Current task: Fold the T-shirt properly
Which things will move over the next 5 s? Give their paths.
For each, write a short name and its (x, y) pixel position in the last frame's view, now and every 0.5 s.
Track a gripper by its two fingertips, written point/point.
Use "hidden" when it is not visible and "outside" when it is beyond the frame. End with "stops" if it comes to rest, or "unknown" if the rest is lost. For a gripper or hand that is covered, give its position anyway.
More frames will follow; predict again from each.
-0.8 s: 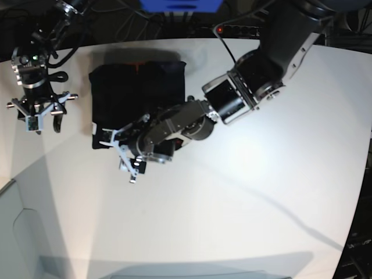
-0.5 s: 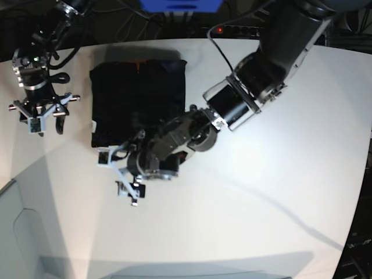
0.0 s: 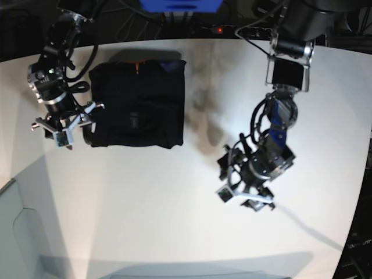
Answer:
black folded T-shirt: (138, 105) (138, 105) (138, 105) (137, 106) (135, 110) stops
robot's left gripper: (238, 204)/(223, 182) (296, 160)/(274, 148) (300, 152)/(278, 141) (300, 152)/(278, 141) (299, 146)/(277, 135) (307, 143)/(285, 133) (311, 144)/(288, 133) (310, 143)/(287, 133) (310, 138)/(287, 128) (310, 138)/(287, 128) (309, 134)/(287, 124)
robot's right gripper: (89, 142)/(72, 146) (96, 143)/(80, 147) (107, 145)/(96, 149) (99, 157)/(97, 157) (114, 165)/(112, 166) (95, 167)/(85, 170) (100, 111)/(99, 111) (107, 95)/(106, 96) (119, 101)/(118, 101) (142, 106)/(141, 106) (166, 81)/(165, 81)

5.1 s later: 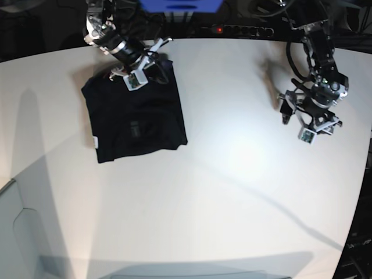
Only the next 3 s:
robot's left gripper: (309, 132)/(287, 122) (309, 122)/(287, 111) (320, 118)/(297, 109) (308, 105)/(284, 96) (315, 95)/(291, 87) (307, 67)/(288, 61) (276, 7)/(276, 7)
robot's right gripper: (165, 81)/(165, 82) (164, 123)/(163, 124) (165, 137)/(164, 138) (69, 124)/(68, 124) (93, 93)/(93, 93) (73, 87)/(72, 88) (84, 10)/(83, 10)

